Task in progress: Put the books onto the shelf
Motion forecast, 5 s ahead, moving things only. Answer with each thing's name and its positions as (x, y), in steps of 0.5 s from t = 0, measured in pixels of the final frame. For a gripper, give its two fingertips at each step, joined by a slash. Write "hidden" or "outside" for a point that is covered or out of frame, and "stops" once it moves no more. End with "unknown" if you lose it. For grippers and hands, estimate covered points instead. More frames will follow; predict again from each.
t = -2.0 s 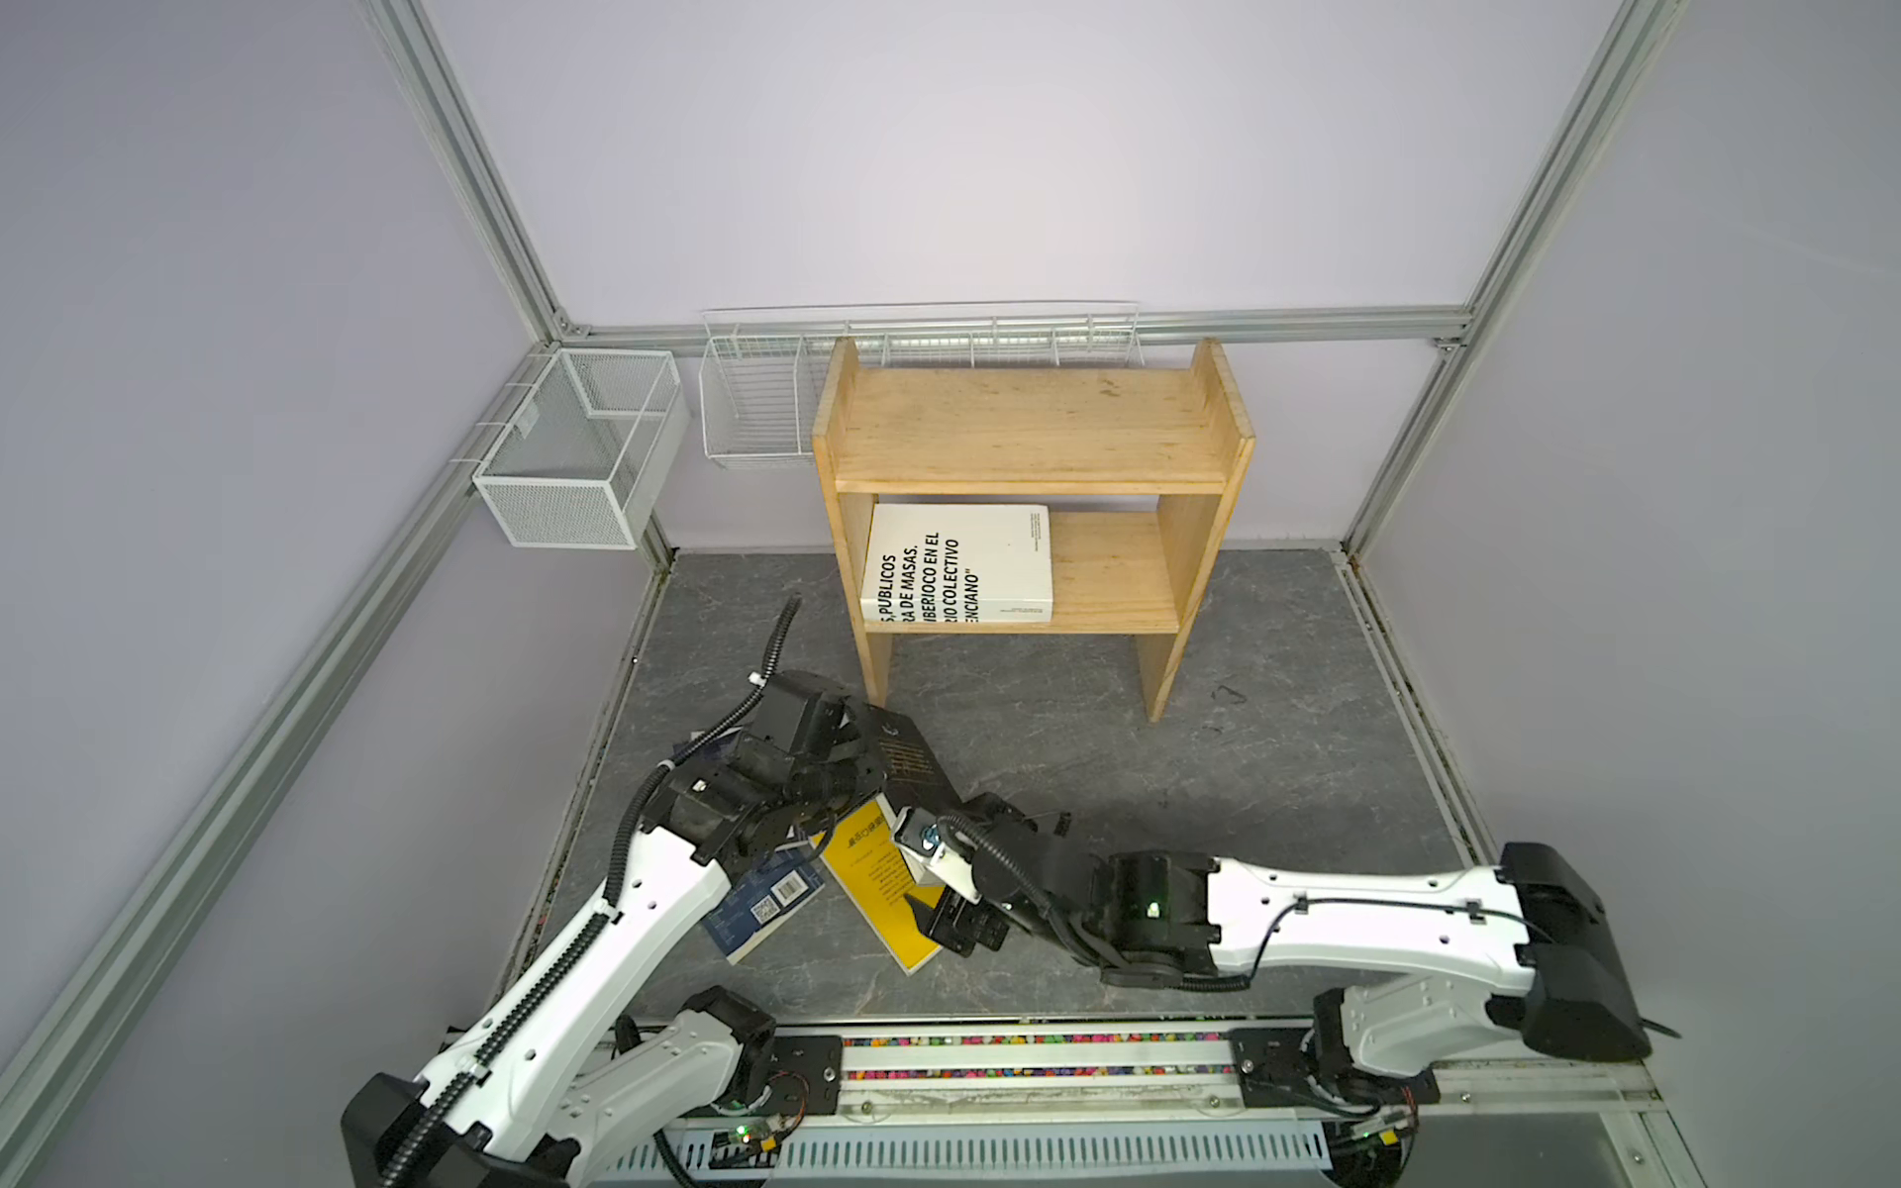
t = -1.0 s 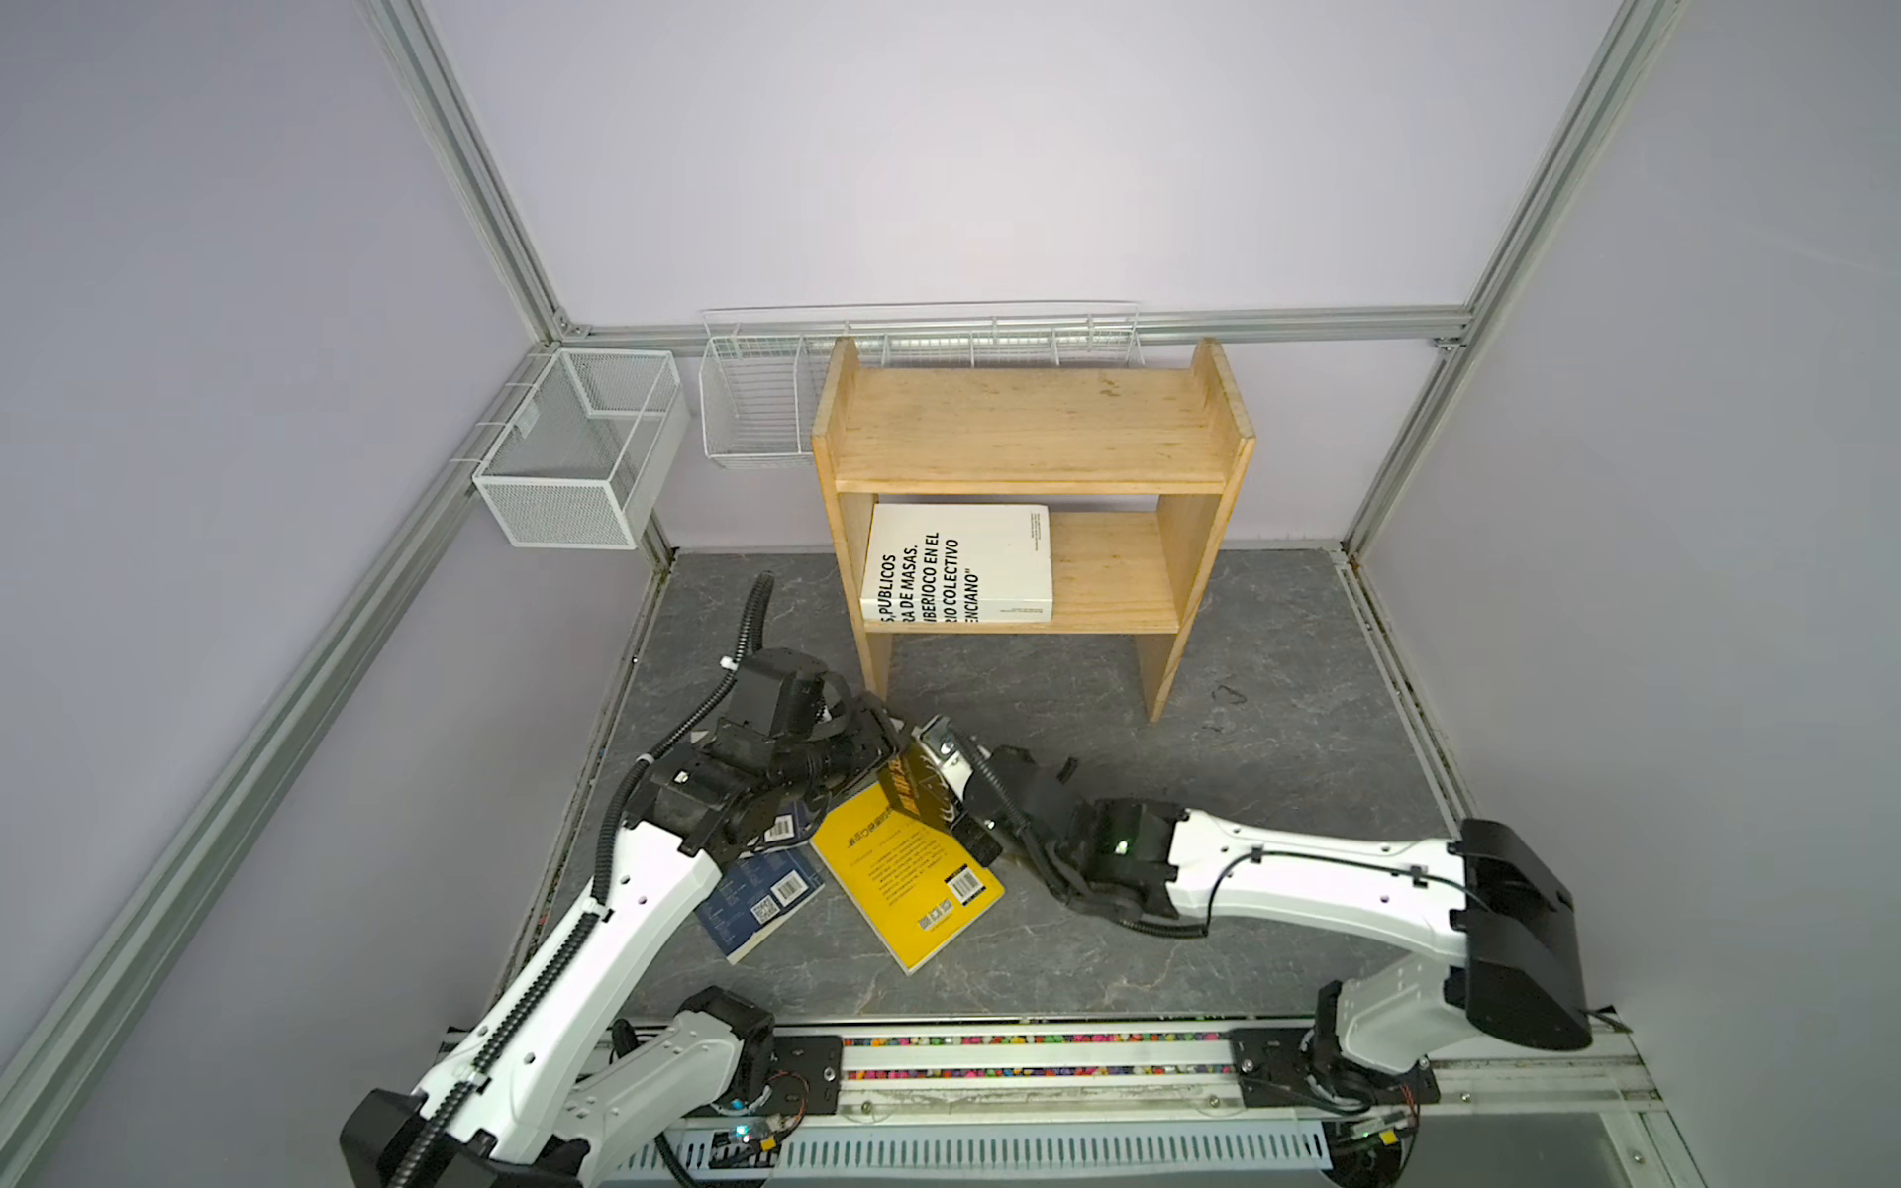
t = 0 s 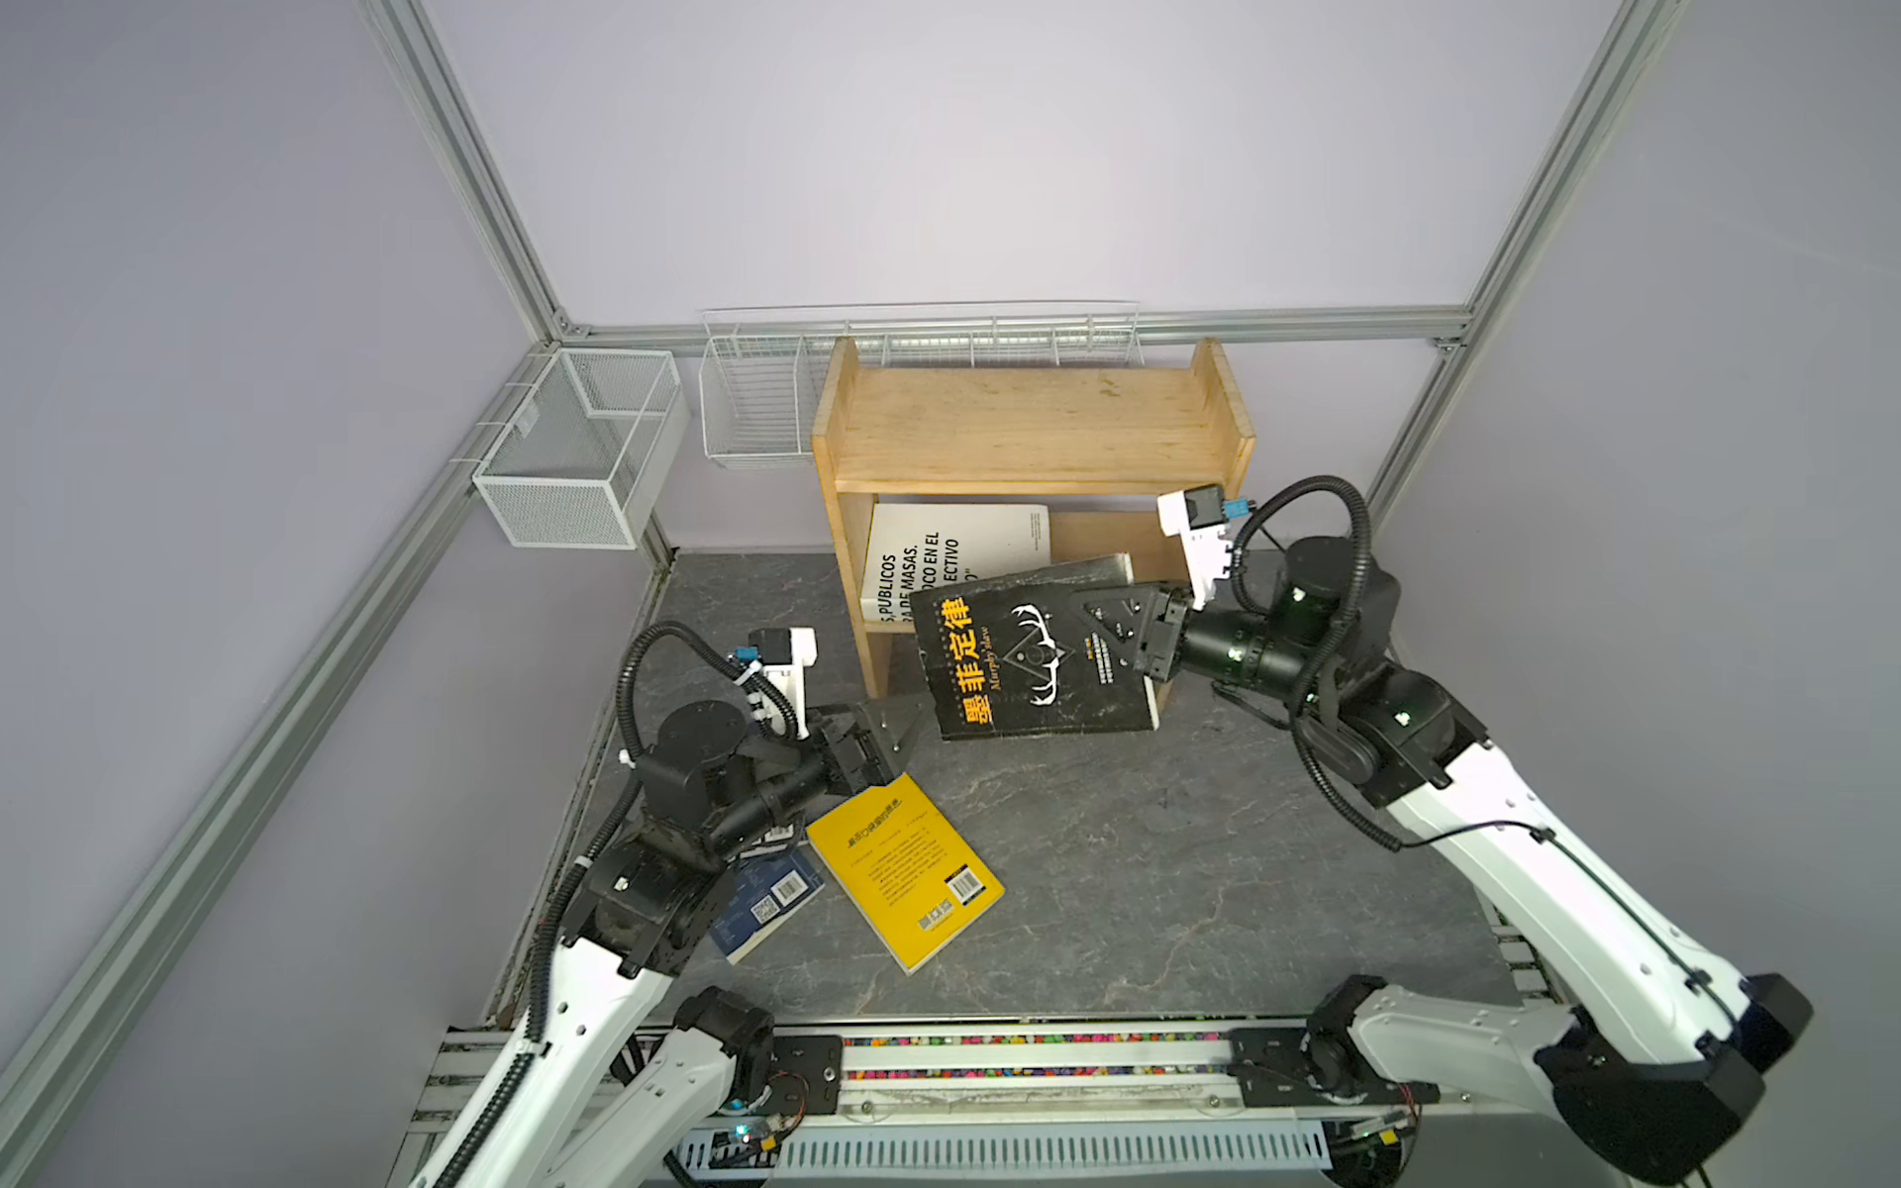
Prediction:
black book with antlers: (1034, 650) (1039, 632) (1039, 620) (1029, 619) (1009, 618) (993, 598) (978, 578) (972, 551) (963, 544) stops
robot's left gripper: (872, 704)/(926, 697) (945, 680)/(975, 685) (948, 647)/(954, 644) (945, 634)/(947, 633) (935, 641)/(938, 638) (930, 633)/(933, 630) (914, 609)/(918, 602) (874, 590)/(906, 551) (778, 623)/(836, 582) (790, 629)/(855, 595) (807, 623)/(871, 590)
robot's right gripper: (1065, 603)/(1071, 601) (1103, 561)/(1104, 564) (1099, 575)/(1098, 579) (1091, 567)/(1090, 581) (1085, 629)/(1096, 652) (1070, 656)/(1074, 666) (1057, 626)/(1056, 631) (1042, 580)/(1043, 585) (1029, 570)/(1033, 576) (1016, 558)/(1019, 564) (1015, 558)/(1018, 563)

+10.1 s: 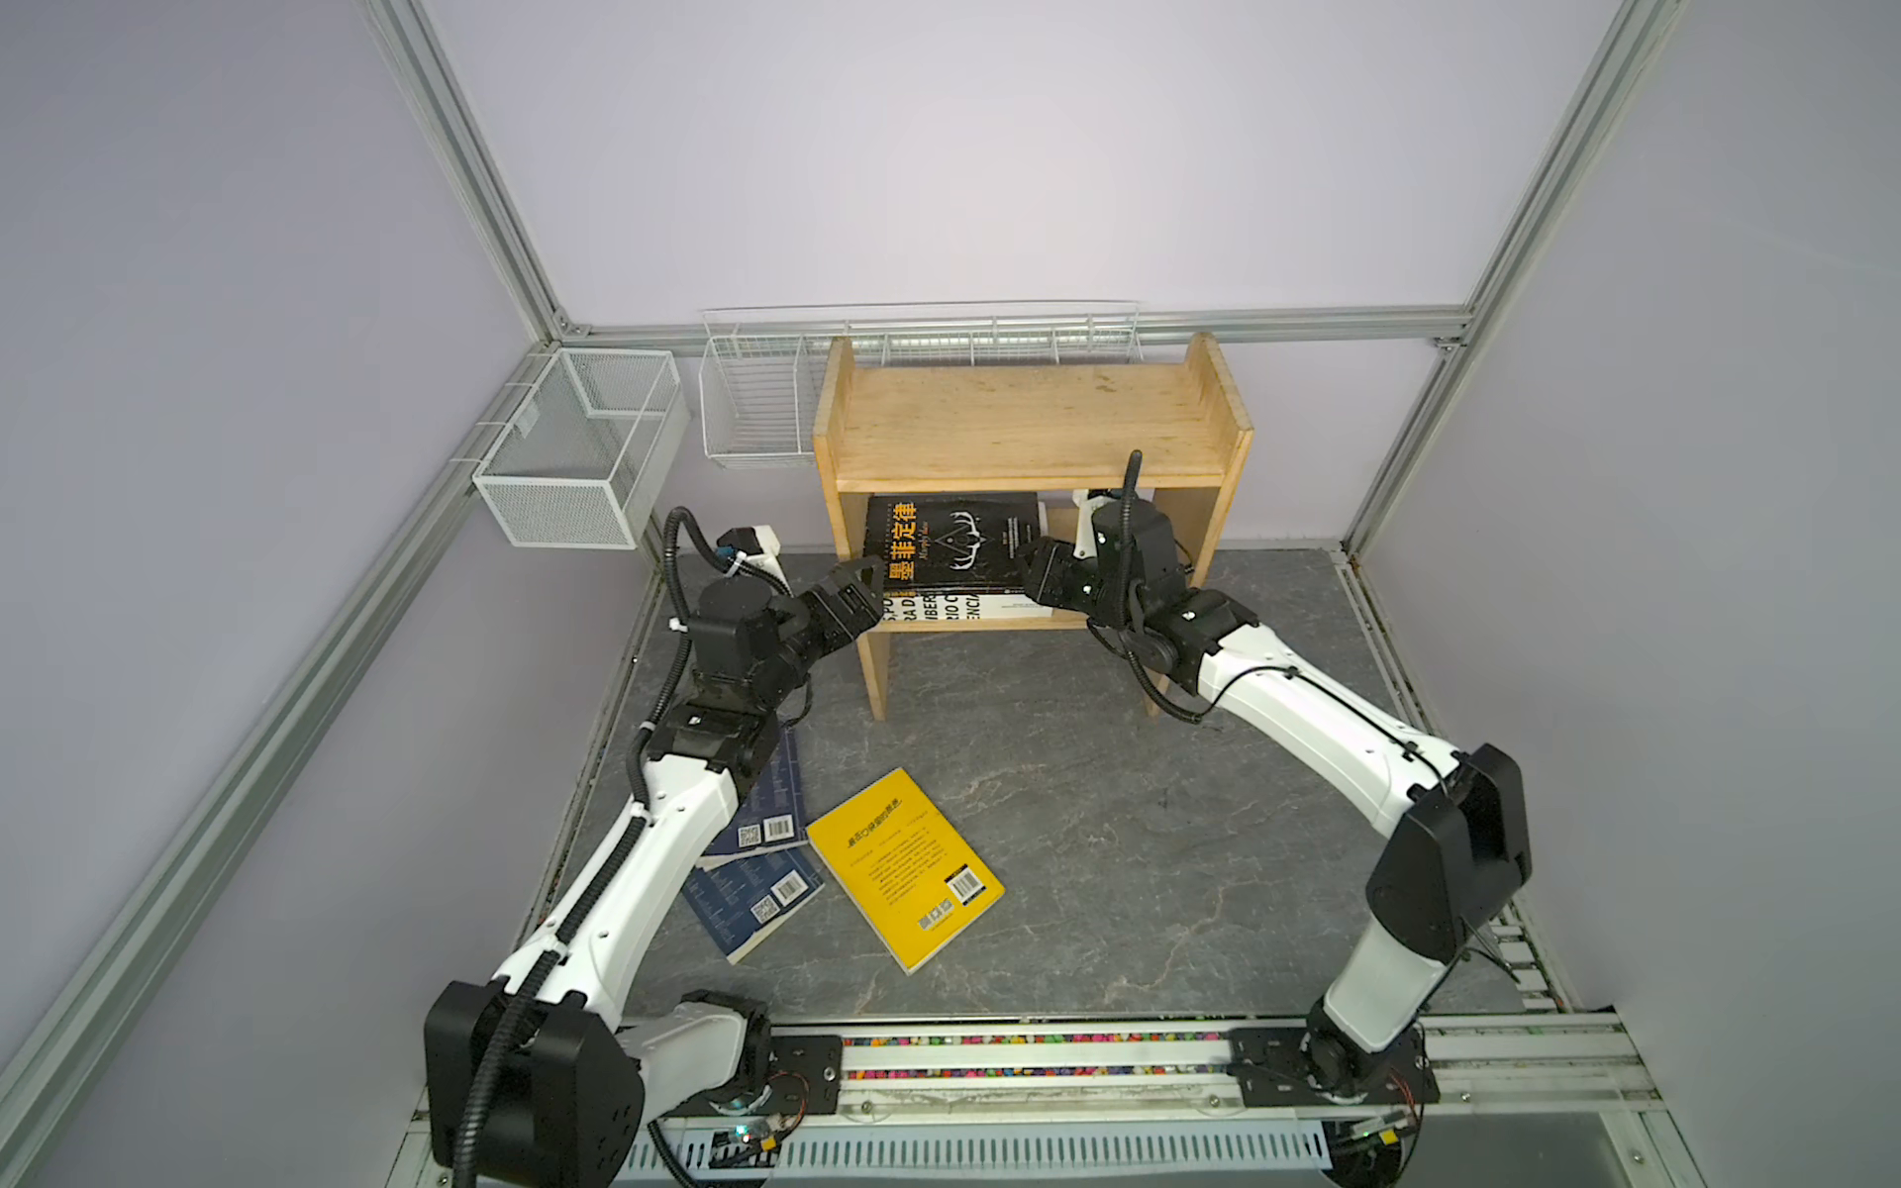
yellow book: (906, 867) (906, 867) (906, 867) (906, 867) (902, 861) (909, 842) (940, 809) (971, 776) (978, 759) (970, 752) (962, 745)
robot's left gripper: (821, 595)/(878, 563) (796, 688)/(858, 657) (815, 873)/(871, 824) (831, 902)/(879, 848) (848, 889)/(891, 835) (852, 880)/(893, 826) (849, 871)/(890, 815) (847, 834)/(887, 779) (892, 746)/(924, 695) (891, 755)/(917, 703) (903, 750)/(922, 711)
robot's right gripper: (1016, 553)/(1045, 559) (1013, 609)/(1065, 602) (959, 806)/(1016, 780) (937, 851)/(986, 833) (929, 859)/(960, 853) (921, 841)/(934, 841) (905, 849)/(921, 845) (963, 822)/(970, 818) (1020, 772)/(1027, 762) (1007, 760)/(1011, 751) (987, 778)/(991, 768)

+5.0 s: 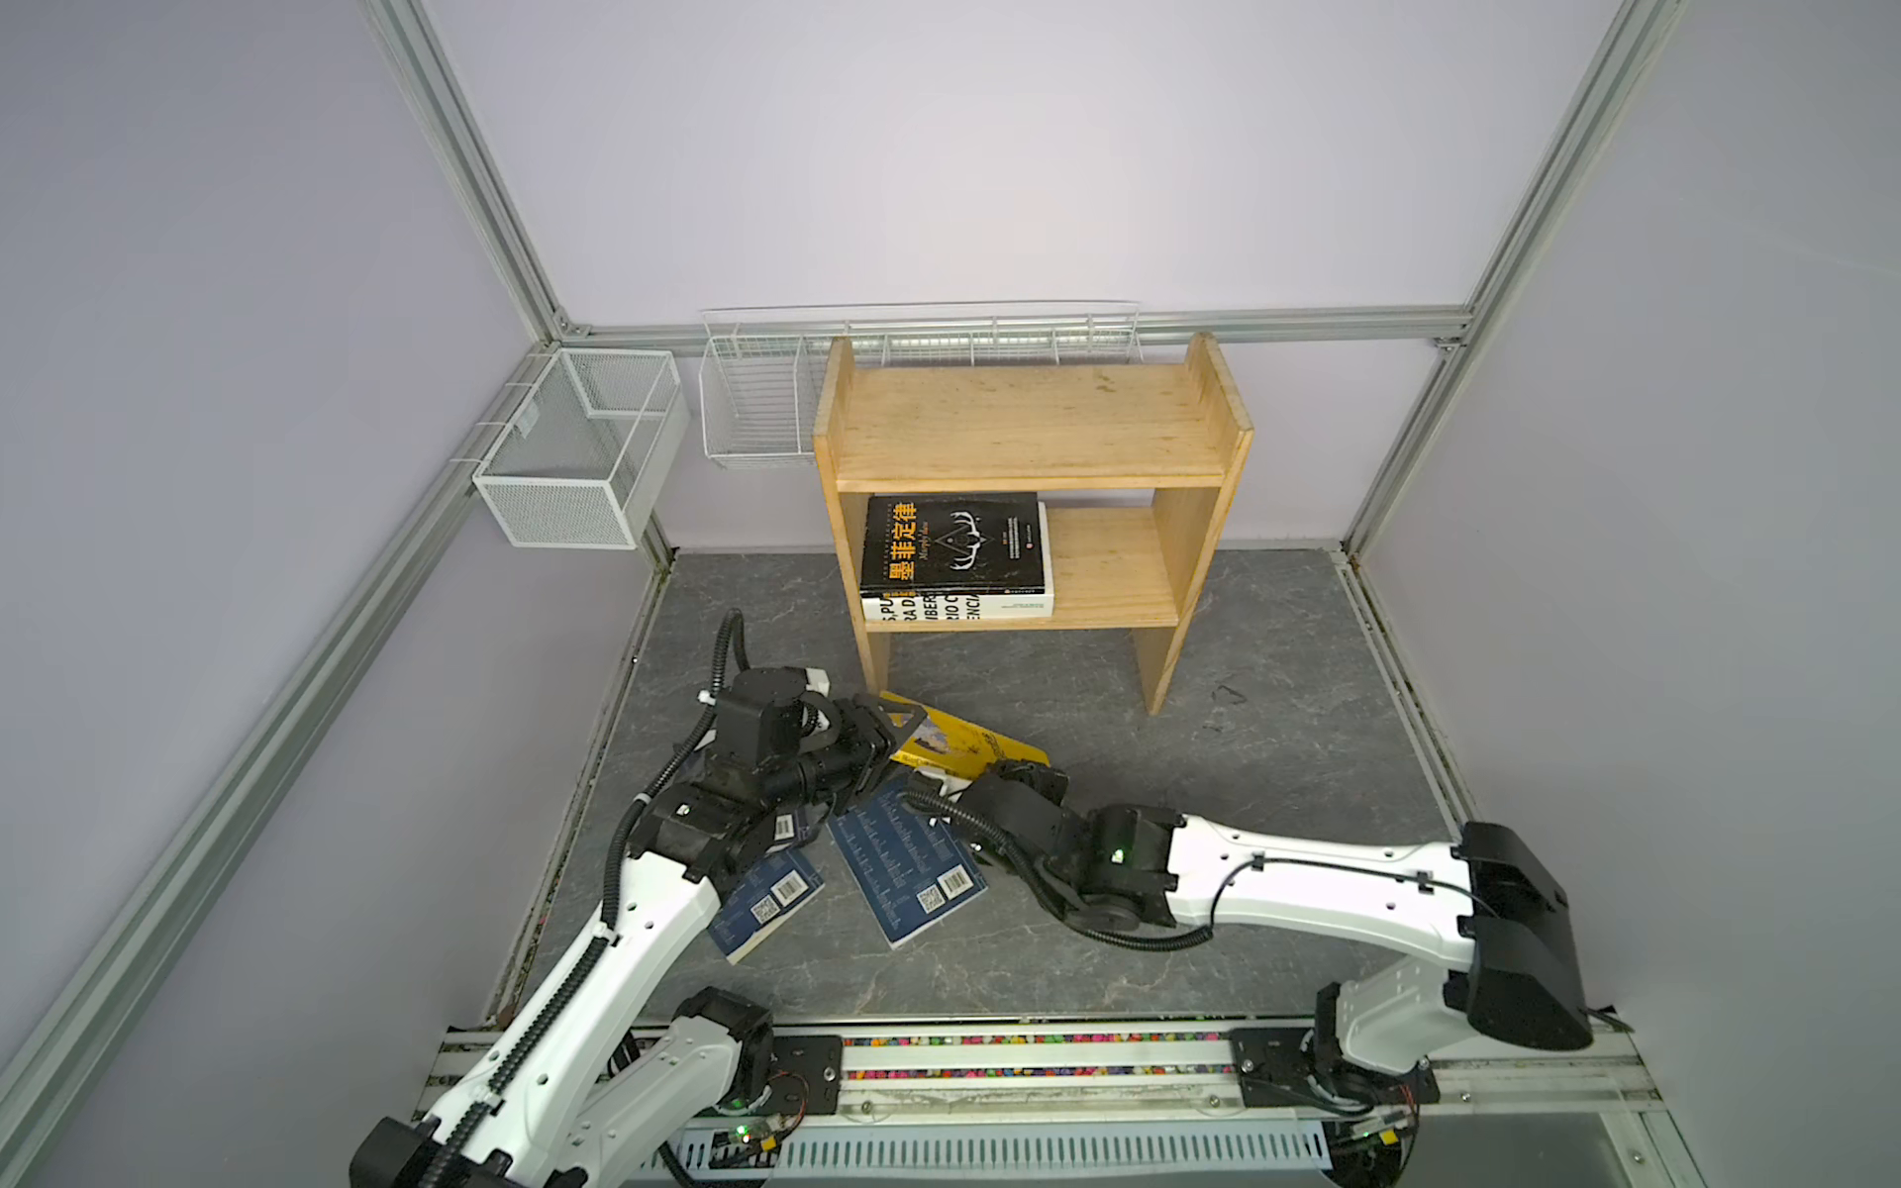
yellow book: (962, 745) (945, 743) (928, 680) (915, 546) (942, 527) (950, 529) (974, 567) (986, 563) (999, 560) (982, 538) (962, 532)
robot's left gripper: (903, 750)/(922, 711) (903, 741)/(908, 732) (879, 708)/(885, 703) (848, 571)/(852, 573) (871, 545)/(874, 548) (877, 540)/(880, 542) (871, 568)/(899, 563) (830, 576)/(872, 564) (816, 589)/(870, 580) (792, 607)/(862, 595) (784, 608)/(855, 592)
robot's right gripper: (987, 778)/(991, 768) (966, 793)/(988, 743) (1030, 737)/(1087, 675) (1018, 671)/(1044, 638) (1031, 622)/(1027, 603) (1025, 587)/(1021, 585) (1053, 644)/(1053, 645) (1086, 673)/(1088, 675) (1077, 623)/(1080, 626) (1046, 562)/(1048, 566) (1020, 553)/(1023, 557)

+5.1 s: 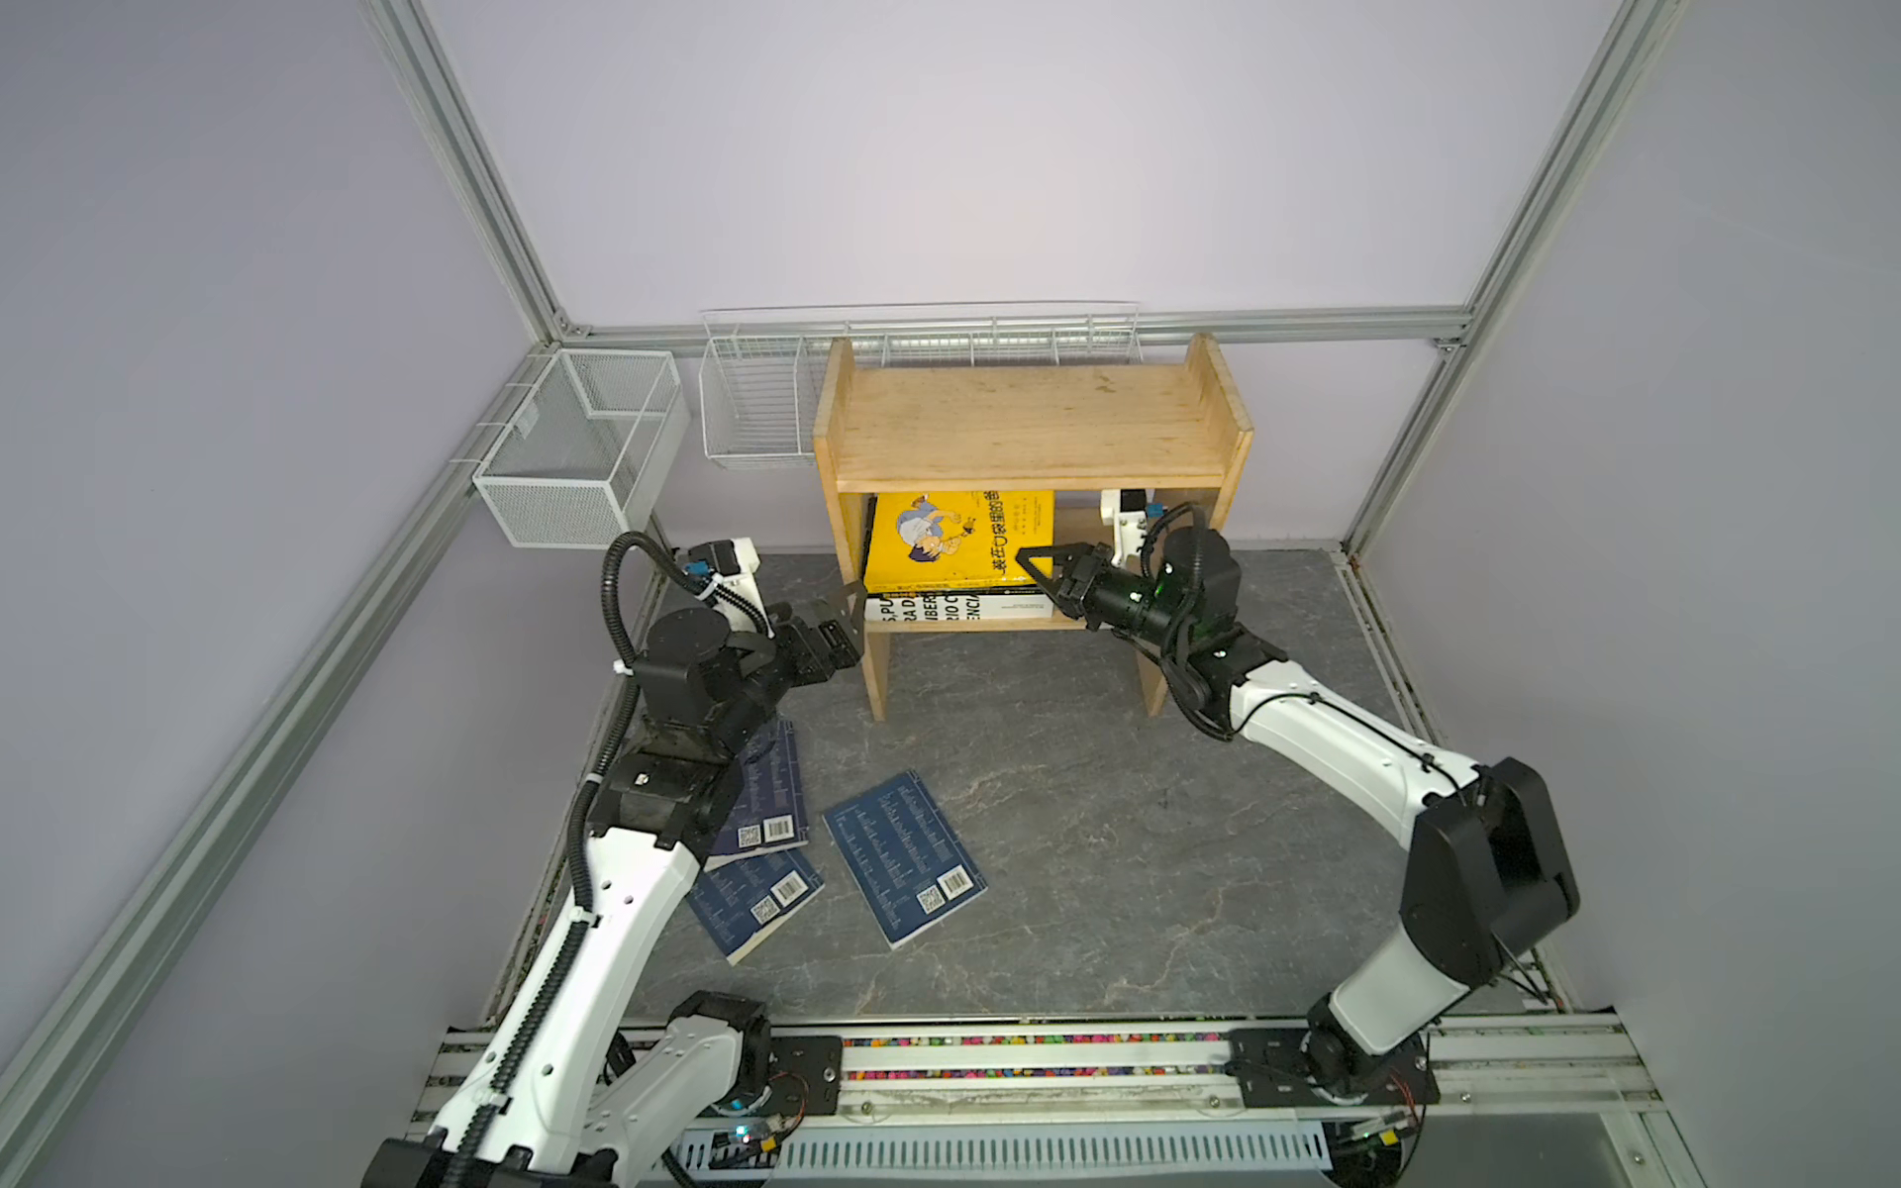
robot's left gripper: (788, 604)/(860, 587) (811, 590)/(878, 577) (819, 577)/(885, 561) (822, 575)/(887, 552) (818, 586)/(882, 561) (818, 587)/(882, 561) (823, 587)/(885, 561) (823, 587)/(885, 561) (823, 587)/(885, 561) (820, 570)/(883, 548) (812, 632)/(874, 618)
robot's right gripper: (1018, 553)/(1021, 558) (1011, 549)/(1013, 554) (1009, 549)/(1012, 553) (1009, 551)/(1012, 555) (1011, 557)/(1018, 565) (1024, 546)/(1045, 561) (1038, 553)/(1061, 560) (1031, 558)/(1044, 560) (1031, 555)/(1042, 557) (1020, 559)/(1056, 564) (1017, 591)/(1061, 591)

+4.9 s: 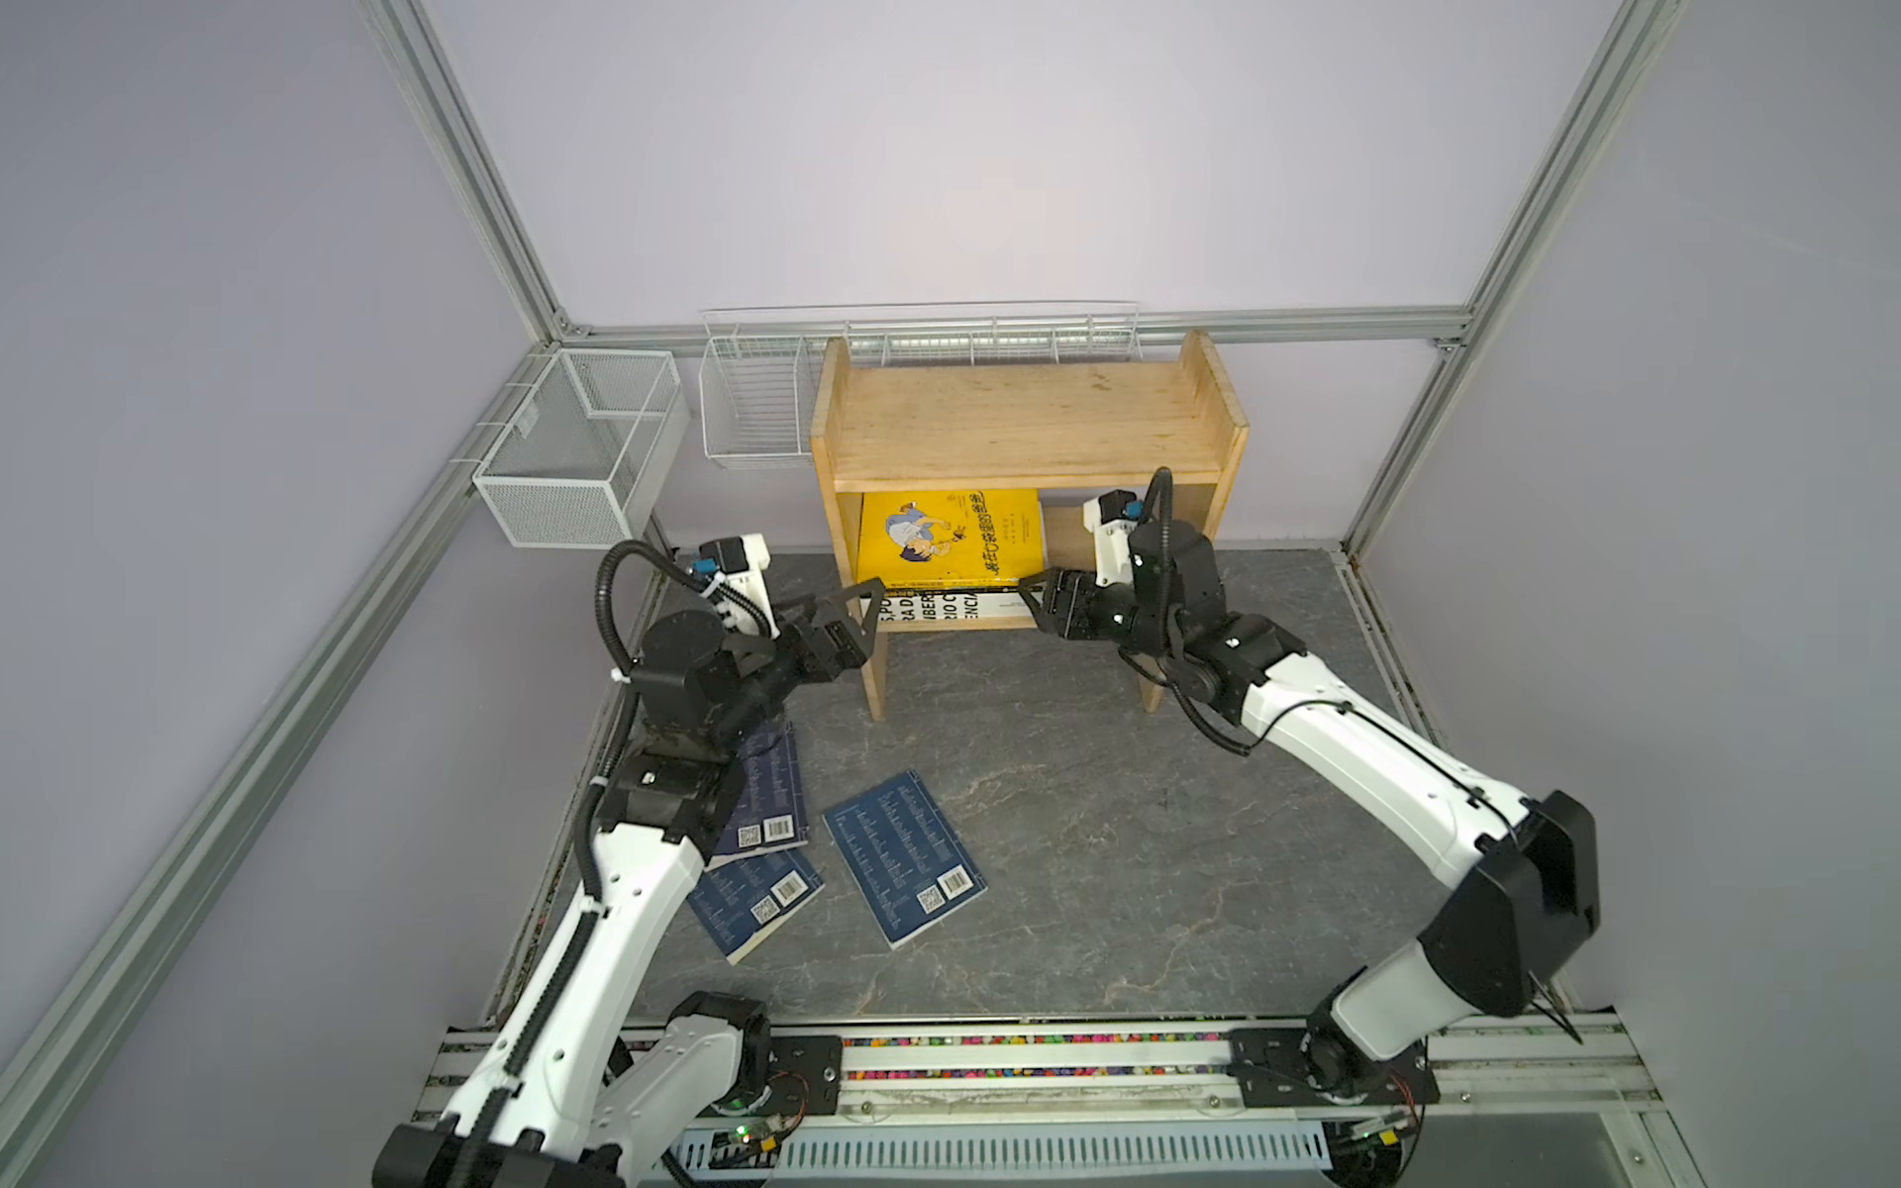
blue book with yellow label: (906, 858) (906, 858) (906, 858) (906, 858) (897, 834) (902, 818) (935, 798) (986, 740) (971, 751) (956, 765) (928, 732)
robot's left gripper: (815, 593)/(878, 582) (812, 818)/(865, 780) (830, 894)/(876, 843) (843, 886)/(887, 833) (860, 855)/(894, 801) (864, 857)/(898, 803) (849, 845)/(885, 792) (892, 755)/(927, 705) (918, 760)/(943, 710) (916, 767)/(924, 752) (896, 756)/(900, 750)
robot's right gripper: (1019, 584)/(1062, 587) (977, 732)/(1026, 716) (951, 829)/(998, 823) (927, 848)/(971, 847) (893, 821)/(916, 834) (903, 817)/(911, 825) (950, 809)/(956, 808) (1009, 762)/(1015, 755) (1002, 779)/(1005, 771) (977, 788)/(979, 780) (951, 816)/(991, 740)

